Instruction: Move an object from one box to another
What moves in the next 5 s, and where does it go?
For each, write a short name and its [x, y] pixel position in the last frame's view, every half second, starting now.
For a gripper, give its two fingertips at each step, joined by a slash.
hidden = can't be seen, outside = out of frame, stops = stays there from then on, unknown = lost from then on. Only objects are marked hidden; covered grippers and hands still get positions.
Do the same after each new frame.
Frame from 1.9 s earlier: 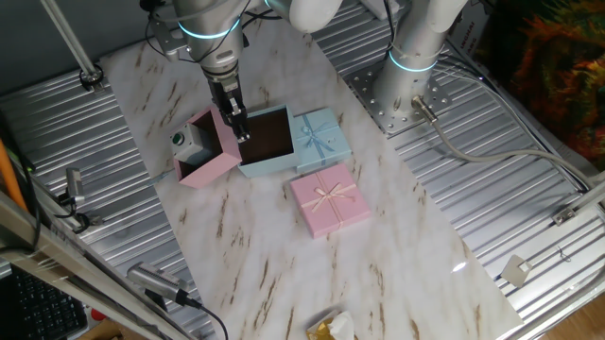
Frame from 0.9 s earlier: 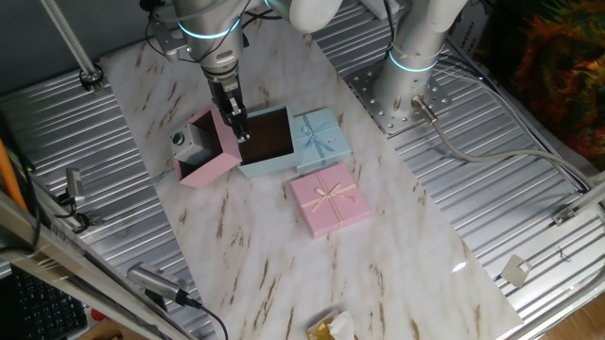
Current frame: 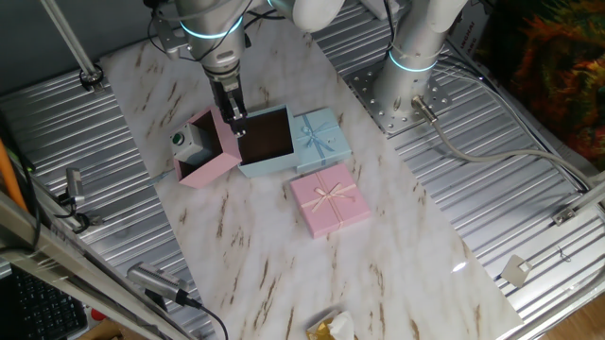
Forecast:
gripper: [238, 135]/[230, 118] [235, 128]/[233, 125] [234, 126]/[234, 126] [234, 126]/[234, 126] [225, 122]/[225, 122] [228, 118]/[228, 118] [229, 117]/[229, 117] [226, 118]/[226, 118] stops

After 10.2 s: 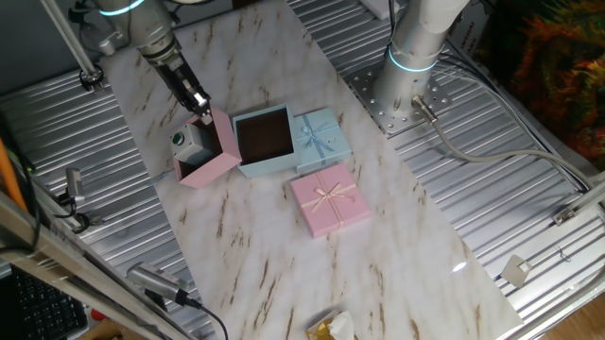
gripper: [206, 122]/[206, 122] [199, 126]/[199, 126] [193, 129]/[193, 129] [189, 131]/[189, 131] [185, 133]/[185, 133] [187, 132]/[187, 132] [185, 133]/[185, 133] [186, 132]/[186, 132] [182, 132]/[182, 132] [178, 133]/[178, 133] [176, 133]/[176, 133]

